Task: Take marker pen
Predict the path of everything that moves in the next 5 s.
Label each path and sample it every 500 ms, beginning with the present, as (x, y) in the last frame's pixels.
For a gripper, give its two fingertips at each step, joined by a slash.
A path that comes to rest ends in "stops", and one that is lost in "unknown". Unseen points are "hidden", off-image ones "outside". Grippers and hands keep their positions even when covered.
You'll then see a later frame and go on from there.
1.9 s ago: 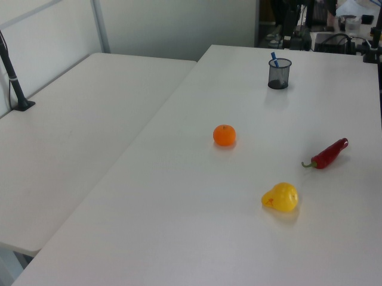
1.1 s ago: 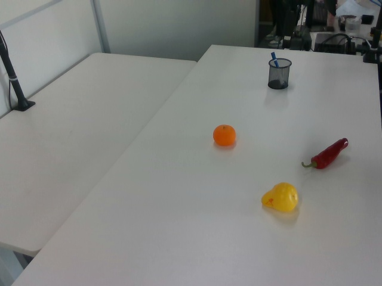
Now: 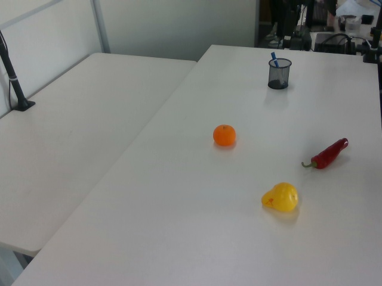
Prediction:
gripper: (289, 38)/(285, 47) (290, 34)/(285, 43) (285, 19)/(277, 28) (285, 14)/(273, 23) (282, 23)/(269, 31) (279, 35)/(267, 42) (280, 42)/(269, 49) (278, 49)/(268, 56) (277, 51)/(267, 58) (275, 55)/(268, 60) (272, 56)/(269, 58)

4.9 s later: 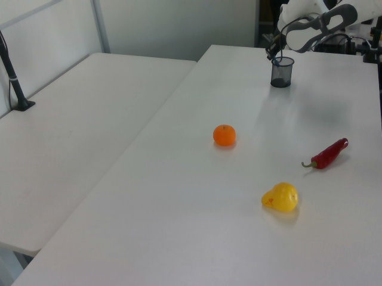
blue and white marker pen: (279, 70) (279, 68) (281, 41) (276, 31) (269, 49) (265, 82) (262, 115) (266, 130) (265, 136) stops
gripper: (272, 56)/(269, 58) (271, 54)/(268, 56) (273, 27)/(270, 29) (270, 6)/(267, 7) (258, 30)/(255, 31) (247, 69)/(245, 70) (245, 103)/(243, 105) (249, 119)/(247, 122) (247, 130)/(245, 133) (248, 127)/(241, 137) (248, 111)/(238, 125)

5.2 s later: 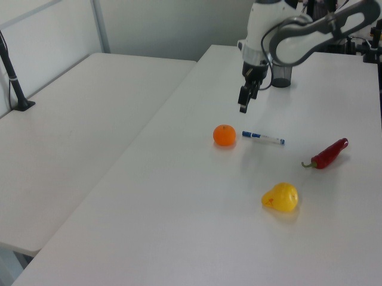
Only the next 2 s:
gripper: (252, 100)/(243, 113) (271, 68)/(258, 79) (287, 60)/(275, 71) (295, 46)/(284, 55) (295, 41)/(289, 51)

